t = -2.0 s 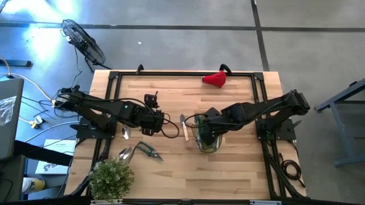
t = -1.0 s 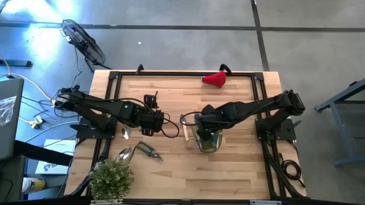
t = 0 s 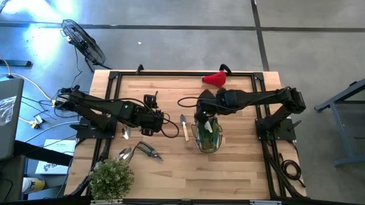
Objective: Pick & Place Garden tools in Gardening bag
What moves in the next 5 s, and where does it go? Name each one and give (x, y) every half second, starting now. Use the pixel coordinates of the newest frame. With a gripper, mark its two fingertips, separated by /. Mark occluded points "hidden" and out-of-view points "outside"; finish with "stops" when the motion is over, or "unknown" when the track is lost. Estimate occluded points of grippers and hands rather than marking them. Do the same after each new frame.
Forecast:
red cloth pouch: (214, 79) (214, 79) (214, 79) (214, 79) (215, 79) (215, 81) (215, 82) (213, 84) (208, 87) (206, 96) (208, 111)
robot's left gripper: (158, 107)/(157, 117) (159, 107)/(158, 117) (160, 107)/(159, 117) (163, 110)/(161, 120) (164, 111)/(162, 121) (165, 113)/(162, 122) stops
robot's right gripper: (206, 103)/(206, 103) (216, 86)/(217, 85) (215, 76)/(220, 72) (215, 75)/(222, 73) (212, 78)/(219, 76) (213, 84)/(220, 82) (215, 85)/(217, 84) (217, 83)/(217, 83) (216, 78)/(216, 78) (208, 112)/(209, 112) (207, 138)/(207, 138)

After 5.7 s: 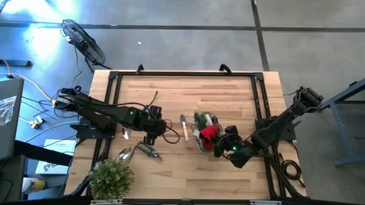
red cloth pouch: (210, 133) (212, 130) (209, 135) (205, 142) (205, 142) (206, 143) (206, 143) (205, 142) (205, 141) (206, 139) (208, 136)
green gardening bag: (207, 133) (208, 131) (207, 133) (204, 140) (204, 140) (204, 140) (204, 140) (204, 140) (204, 140) (205, 138) (207, 136)
robot's left gripper: (163, 121)/(160, 130) (168, 121)/(165, 131) (169, 120)/(166, 130) stops
robot's right gripper: (211, 137)/(211, 137) (213, 131)/(213, 131) (210, 140)/(210, 140) (208, 145)/(209, 144) (209, 147)/(211, 145) (212, 141)/(213, 140) (200, 147)/(199, 145) (197, 149)/(196, 148) (198, 145)/(198, 145) (201, 140)/(202, 140) (207, 142)/(207, 142)

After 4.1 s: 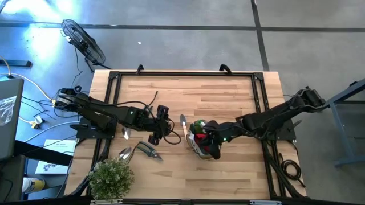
red cloth pouch: (205, 141) (206, 138) (209, 136) (212, 135) (213, 134) (214, 134) (216, 133) (223, 129) (229, 126) stops
green gardening bag: (204, 140) (206, 137) (207, 136) (209, 135) (209, 135) (210, 135) (211, 134) (219, 130) (226, 127) stops
robot's right gripper: (198, 144)/(198, 144) (202, 140)/(202, 140) (208, 142)/(208, 142) (217, 132)/(217, 132) (204, 136)/(204, 136) (199, 139)/(199, 139) (207, 133)/(207, 133) (217, 129)/(217, 129) (228, 125)/(228, 125) (227, 127)/(227, 127) (230, 132)/(230, 132)

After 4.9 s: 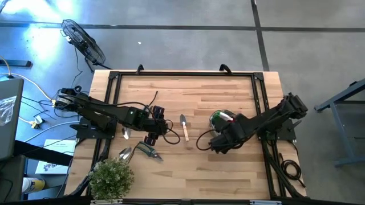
red cloth pouch: (230, 128) (231, 128) (231, 128) (232, 127) hidden hidden hidden (231, 122) (231, 120) (231, 120) hidden
green gardening bag: (226, 128) (227, 128) (227, 128) (227, 128) (227, 127) (227, 125) (227, 123) (226, 120) stops
robot's right gripper: (230, 131)/(230, 131) (231, 125)/(231, 125) (230, 127)/(230, 127) (231, 139)/(231, 139) (230, 129)/(230, 129) (230, 126)/(231, 126) (229, 122)/(230, 122) (222, 118)/(222, 118) (229, 118)/(229, 118) (224, 125)/(225, 124) (230, 130)/(234, 125)

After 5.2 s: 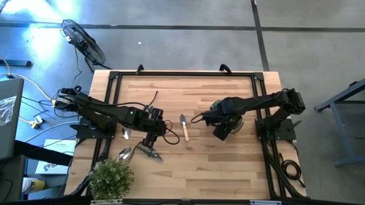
robot's right gripper: (229, 127)/(233, 122) (229, 129)/(233, 124) (234, 130)/(238, 126) (232, 133)/(236, 128) (228, 136)/(232, 132) (220, 135)/(223, 131) (214, 134)/(217, 130) (221, 131)/(225, 127) (218, 132)/(222, 128) (216, 133)/(220, 129) (218, 132)/(218, 132)

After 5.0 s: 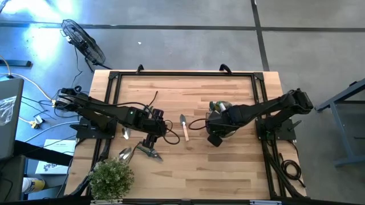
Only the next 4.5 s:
red cloth pouch: hidden (225, 125) (218, 128) hidden hidden hidden (209, 131) stops
green gardening bag: (222, 120) (222, 120) (219, 125) (214, 126) stops
robot's right gripper: (218, 132)/(218, 132) (217, 132)/(217, 132) (215, 136)/(215, 136) (206, 137)/(207, 135) (195, 136)/(196, 129) (214, 122)/(217, 117) (217, 125)/(220, 121) (221, 127)/(225, 125) (223, 135)/(226, 133) (218, 131)/(218, 131)

